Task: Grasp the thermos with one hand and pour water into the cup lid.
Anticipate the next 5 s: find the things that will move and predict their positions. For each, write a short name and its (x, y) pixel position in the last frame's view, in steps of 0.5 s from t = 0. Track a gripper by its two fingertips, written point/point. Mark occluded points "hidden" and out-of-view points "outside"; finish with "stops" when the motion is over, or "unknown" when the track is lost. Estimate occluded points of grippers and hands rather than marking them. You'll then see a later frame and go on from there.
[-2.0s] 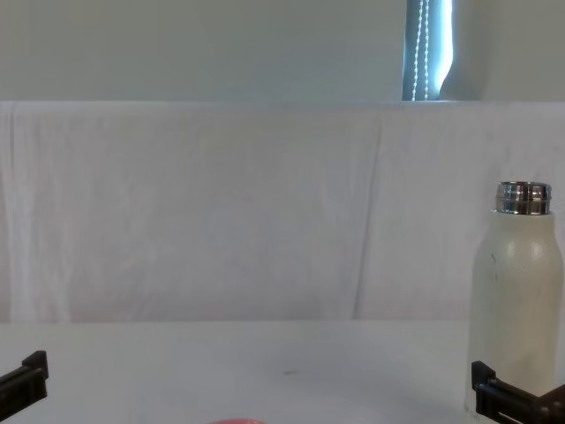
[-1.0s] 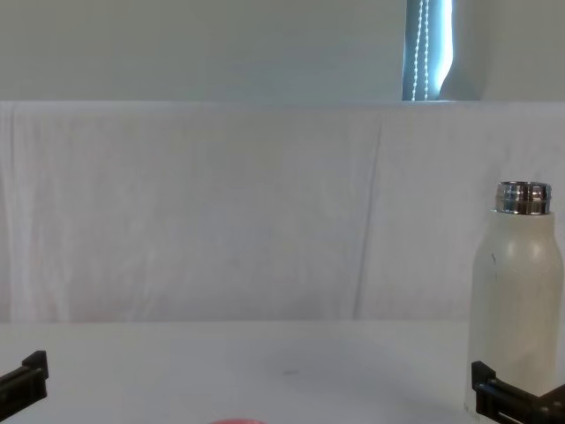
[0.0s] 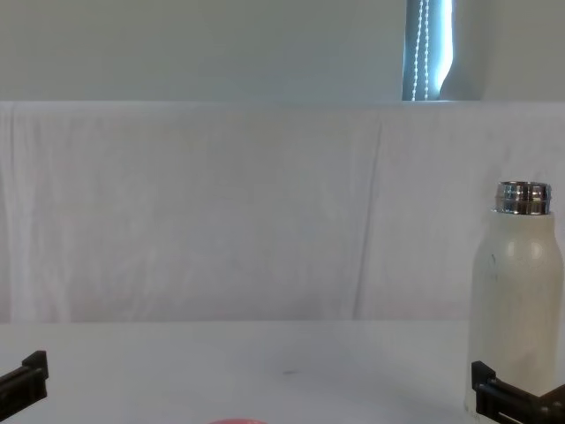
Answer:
robot's right gripper: (475, 360)/outside (475, 360)/outside (475, 360)/outside (475, 360)/outside (475, 364)/(563, 352) (493, 334)/outside (500, 317)/outside (488, 330)/(563, 327) (486, 346)/(560, 342) (480, 338)/(553, 335) (474, 336)/(547, 334)

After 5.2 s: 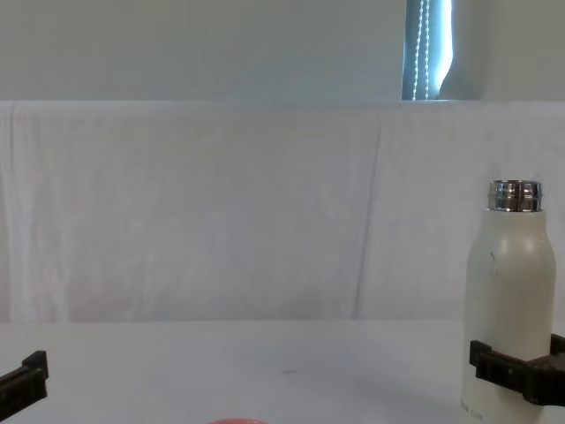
white thermos with steel neck: (508, 311) (507, 310) (510, 311) (509, 310) (508, 310) (508, 310) (507, 308) (502, 293) (498, 278) (486, 277) (461, 283)
robot's right gripper: (472, 341)/(545, 338) (466, 347)/(538, 342) (466, 342)/(538, 339) (462, 337)/(534, 337) (462, 337)/(532, 336) (463, 337)/(531, 336) (463, 337)/(531, 336) (455, 320)/(525, 311) (459, 308)/(531, 277) (459, 318)/(528, 267) (441, 331)/(505, 262)

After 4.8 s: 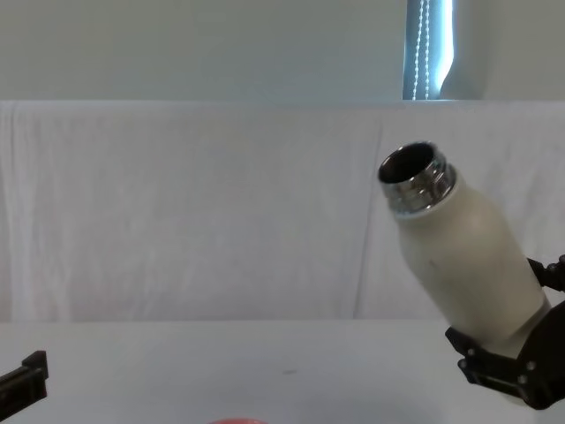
white thermos with steel neck: (474, 277) (442, 292) (430, 311) (417, 330) (402, 335) (381, 345) (374, 351) (369, 351) (365, 354) (363, 360) (363, 360)
robot's right gripper: (449, 324)/(516, 263) (428, 342)/(487, 264) (422, 383)/(464, 291) (431, 375)/(462, 283) (419, 370)/(447, 278) (400, 378)/(423, 287) (395, 382)/(415, 291) (393, 381)/(413, 289) (387, 384)/(407, 293) stops

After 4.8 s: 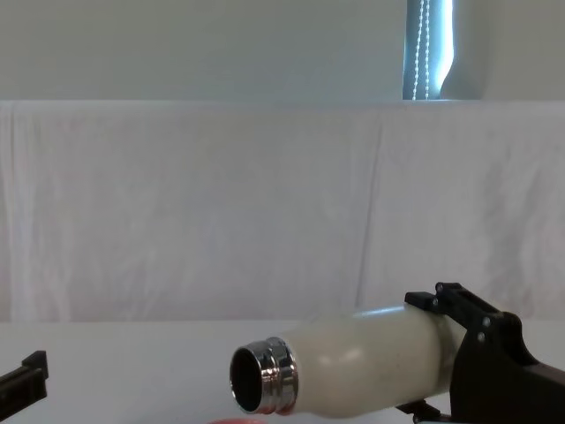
robot's right gripper: (387, 390)/(405, 297) (388, 387)/(405, 295) (388, 384)/(404, 293) (390, 383)/(406, 291) (391, 380)/(406, 289) (392, 381)/(408, 290) (394, 381)/(409, 289) (394, 380)/(409, 289) (393, 381)/(408, 290) stops

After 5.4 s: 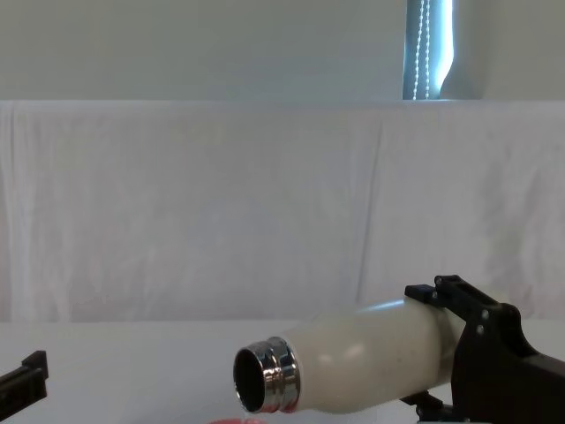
white thermos with steel neck: (365, 356) (365, 357) (366, 358) (366, 359) (366, 357) (365, 356) (365, 357) (364, 350) (373, 308) (428, 260) (501, 253)
robot's right gripper: (391, 382)/(405, 290) (392, 381)/(406, 290) (391, 381)/(406, 290) (392, 384)/(407, 293) (393, 383)/(407, 292) (391, 380)/(406, 289) (391, 382)/(405, 291) (391, 383)/(408, 291) (380, 362)/(413, 271) (396, 311)/(456, 243) (454, 292)/(522, 254)

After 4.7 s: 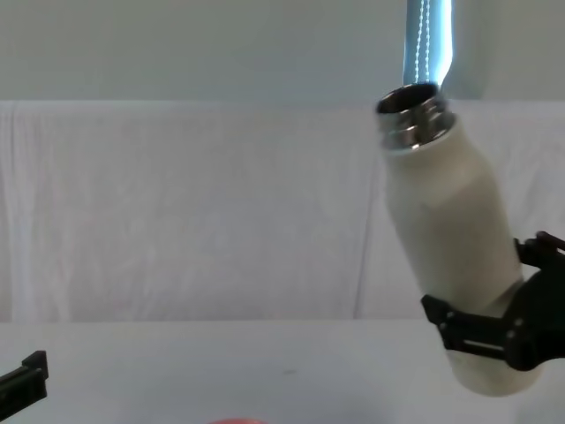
white thermos with steel neck: (459, 247) (523, 259) (550, 281) (531, 295) (518, 302) (511, 306) (510, 308) (508, 309) stops
robot's right gripper: (418, 296)/(484, 241) (476, 294)/(545, 266) (509, 307)/outside (486, 311)/(549, 305) (470, 319)/(531, 313) (466, 329)/(527, 323) (463, 335)/(524, 328) (462, 335)/(526, 328) stops

